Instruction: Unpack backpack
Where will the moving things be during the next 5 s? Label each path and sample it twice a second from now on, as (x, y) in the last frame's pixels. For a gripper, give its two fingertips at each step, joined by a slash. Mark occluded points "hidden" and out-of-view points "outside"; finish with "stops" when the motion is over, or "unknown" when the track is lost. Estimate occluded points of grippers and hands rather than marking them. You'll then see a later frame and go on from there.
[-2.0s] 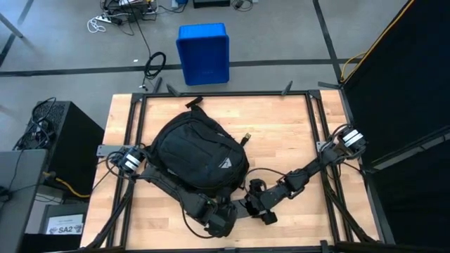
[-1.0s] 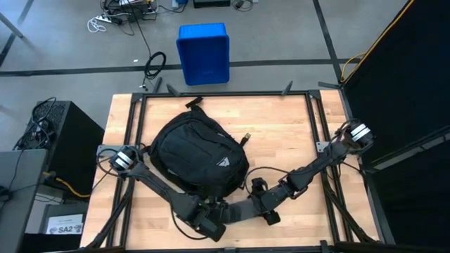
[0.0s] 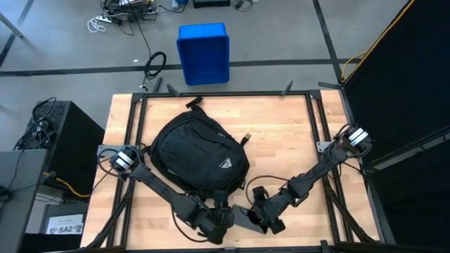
dark glossy tablet: (248, 219) (247, 203) (247, 202) (247, 201) (247, 199) (249, 199) stops
robot's left gripper: (233, 209)/(231, 220) (235, 208)/(234, 220) (236, 208)/(234, 219) (236, 208)/(234, 219) (236, 208)/(234, 219) (236, 208)/(234, 219) (236, 208)/(234, 219) (237, 208)/(234, 219) (238, 207)/(234, 217) (243, 203)/(240, 213) (245, 202)/(245, 203)
robot's right gripper: (258, 223)/(252, 210) (257, 199)/(254, 187) (256, 212)/(251, 194) (256, 210)/(252, 192) (260, 203)/(258, 189) (261, 207)/(258, 192) (263, 207)/(260, 193) (264, 209)/(261, 195) (264, 212)/(261, 199) (263, 213)/(259, 200) (262, 212)/(259, 203)

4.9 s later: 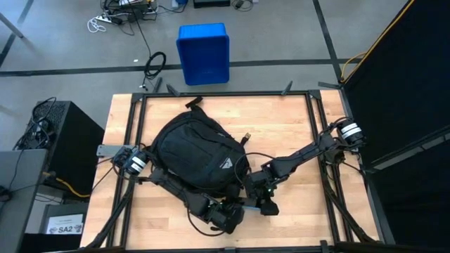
black backpack: (200, 154) (200, 154) (199, 154) (199, 153) (199, 154) (200, 154) (201, 153) (205, 156) (212, 168) (206, 167) (203, 168)
dark glossy tablet: (251, 202) (251, 200) (252, 197) (251, 194) (249, 194) (248, 193) (242, 190) (238, 187) hidden hidden hidden
robot's left gripper: (244, 202)/(244, 203) (247, 203)/(247, 203) (248, 200)/(248, 201) (240, 202)/(240, 209) (221, 193)/(223, 203) (215, 177)/(217, 185) (213, 171)/(213, 172) (217, 165)/(217, 165) (217, 169)/(217, 169) (213, 172)/(213, 172) (208, 184)/(208, 184)
robot's right gripper: (262, 213)/(259, 203) (262, 207)/(260, 200) (262, 197)/(262, 196) (262, 194)/(262, 194) (258, 195)/(258, 195) (255, 193)/(255, 193) (254, 191)/(254, 191) (238, 182)/(238, 182) (224, 167)/(224, 167) (230, 186)/(226, 177) (255, 184)/(253, 173)

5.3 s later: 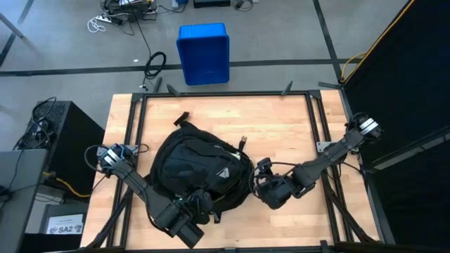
black backpack: (201, 169) (201, 169) (201, 169) (206, 171) (214, 174) (217, 174) (217, 172) (212, 163) (212, 156) stops
robot's left gripper: (208, 185)/(208, 185) (209, 185)/(209, 185) (209, 184)/(209, 184) (206, 173)/(206, 173) (204, 154)/(204, 154) (216, 167)/(216, 167) (214, 169)/(214, 169) (213, 168)/(213, 168) (210, 175)/(210, 175) (213, 186)/(213, 188) (222, 174)/(222, 183)
robot's right gripper: (259, 185)/(256, 177) (249, 183)/(245, 175) (248, 181)/(247, 178) (249, 183)/(249, 183) (247, 179)/(247, 179) (250, 189)/(250, 189) (247, 199)/(247, 199) (228, 184)/(228, 184) (244, 195)/(241, 188) (238, 184)/(236, 178) (236, 191)/(235, 189)

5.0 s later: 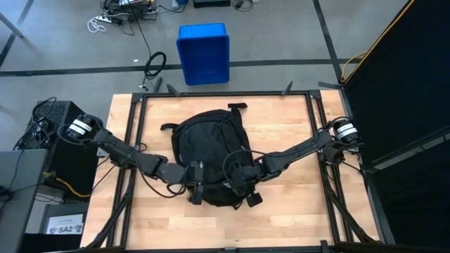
black backpack: (212, 158) (212, 159) (210, 161) (208, 163) (207, 164) stops
robot's left gripper: (222, 174)/(222, 183) (223, 187)/(222, 195) (212, 189)/(212, 193) (209, 195)/(208, 197) (209, 193)/(209, 196) (210, 193)/(210, 195) (210, 191)/(210, 194) (216, 188)/(216, 190) (228, 179)/(228, 182) (228, 186)/(228, 188) (227, 186)/(227, 188)
robot's right gripper: (236, 191)/(235, 189) (248, 177)/(248, 176) (256, 163)/(256, 162) (244, 165)/(244, 162) (238, 162)/(238, 157) (237, 160)/(237, 159) (240, 166)/(240, 166) (237, 181)/(237, 179) (231, 179)/(231, 177) (241, 167)/(241, 164) (238, 178)/(237, 172)

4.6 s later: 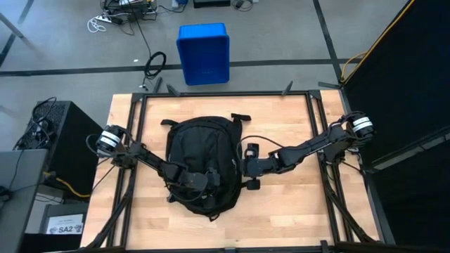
robot's right gripper: (239, 167)/(239, 164) (238, 178)/(237, 171) (236, 170)/(236, 161) (232, 171)/(233, 160) (236, 156)/(237, 151) (241, 152)/(242, 150) (239, 169)/(240, 162) (237, 172)/(238, 162) (237, 166)/(239, 157) (237, 164)/(239, 157) (234, 164)/(235, 157)

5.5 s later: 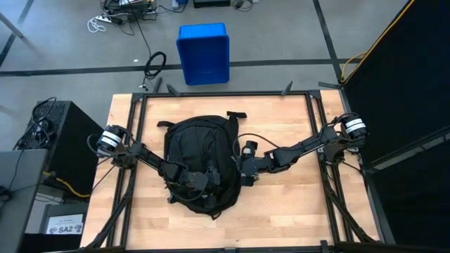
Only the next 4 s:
black backpack: (202, 164) (205, 167) (204, 170) (204, 173) (204, 173) (204, 172) (205, 173) (208, 174) (212, 175)
robot's left gripper: (228, 185)/(228, 188) (229, 183)/(229, 185) (231, 167)/(232, 174) (237, 167)/(237, 175) (239, 169)/(239, 173) (238, 172)/(238, 172) (237, 181)/(237, 181) (244, 189)/(244, 189) (243, 190)/(243, 190)
robot's right gripper: (236, 162)/(236, 161) (236, 172)/(236, 172) (234, 172)/(234, 172) (234, 175)/(234, 175) (237, 174)/(237, 174) (238, 175)/(237, 173) (242, 182)/(238, 171) (239, 182)/(233, 171) (238, 172)/(237, 172)

